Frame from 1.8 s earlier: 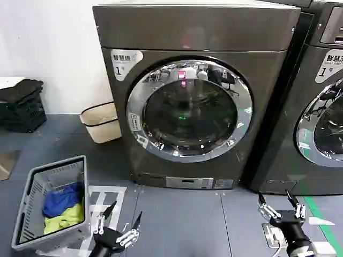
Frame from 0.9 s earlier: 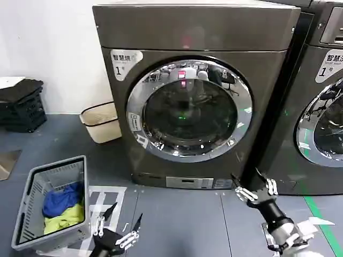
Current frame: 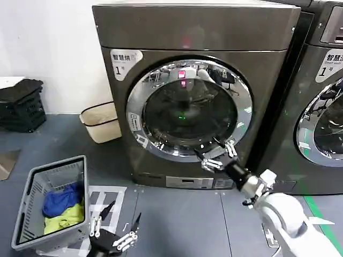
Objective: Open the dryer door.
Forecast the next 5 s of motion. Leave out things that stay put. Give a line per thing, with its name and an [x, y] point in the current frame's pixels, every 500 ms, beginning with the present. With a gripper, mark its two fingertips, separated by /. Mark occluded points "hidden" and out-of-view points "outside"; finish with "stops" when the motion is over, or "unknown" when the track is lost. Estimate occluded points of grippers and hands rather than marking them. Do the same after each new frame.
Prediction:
round chrome-rimmed glass dryer door: [189, 111] [189, 111] [189, 111] [189, 111] [189, 111] [189, 111] [189, 111] [189, 111] [189, 112] [187, 115] [188, 120]
left gripper: [115, 200]/[141, 213] [114, 200]/[140, 213] [115, 201]/[141, 214] [114, 201]/[140, 213] [113, 200]/[140, 213] [112, 200]/[139, 213] [111, 200]/[139, 212] [110, 200]/[138, 211] [108, 198]/[136, 210] [105, 196]/[133, 208] [103, 194]/[130, 206]
right gripper: [193, 149]/[213, 137] [176, 141]/[194, 127] [164, 134]/[181, 121] [155, 133]/[172, 119] [146, 132]/[162, 118] [139, 130]/[155, 117] [134, 129]/[150, 115] [129, 127]/[144, 114] [124, 132]/[140, 117] [121, 142]/[138, 127] [129, 157]/[140, 137]

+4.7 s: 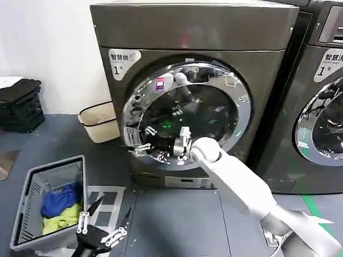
round chrome-rimmed glass dryer door: [186, 116] [189, 123] [193, 130] [196, 135] [193, 137] [195, 138] [200, 142] [211, 149] [223, 157] [244, 163] [272, 167]
left gripper: [105, 195]/[131, 207] [102, 193]/[129, 205] [100, 192]/[127, 203] [96, 188]/[124, 199] [89, 170]/[115, 179] [92, 149]/[116, 159] [113, 138]/[134, 151] [145, 139]/[161, 157] [176, 139]/[189, 164] [206, 141]/[219, 168] [235, 144]/[250, 169]
right gripper: [120, 147]/[137, 131] [135, 163]/[142, 141] [151, 180]/[148, 151] [165, 192]/[160, 162] [177, 202]/[167, 169] [201, 220]/[186, 181] [223, 232]/[204, 188] outside outside outside outside

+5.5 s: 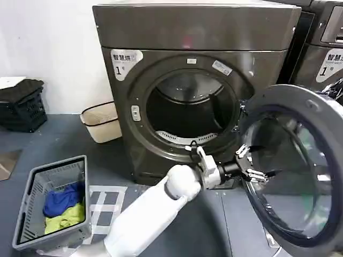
round chrome-rimmed glass dryer door: [300, 172] [308, 160] [316, 147] [319, 142] stops
left gripper: [265, 147]/[282, 171] [268, 148]/[285, 171] [271, 149]/[288, 170] [253, 146]/[272, 163] [190, 142]/[210, 155] [139, 149]/[159, 161] [104, 163]/[121, 170] [73, 183]/[94, 179] [60, 198]/[83, 187] [50, 196]/[72, 185] [47, 198]/[69, 185]

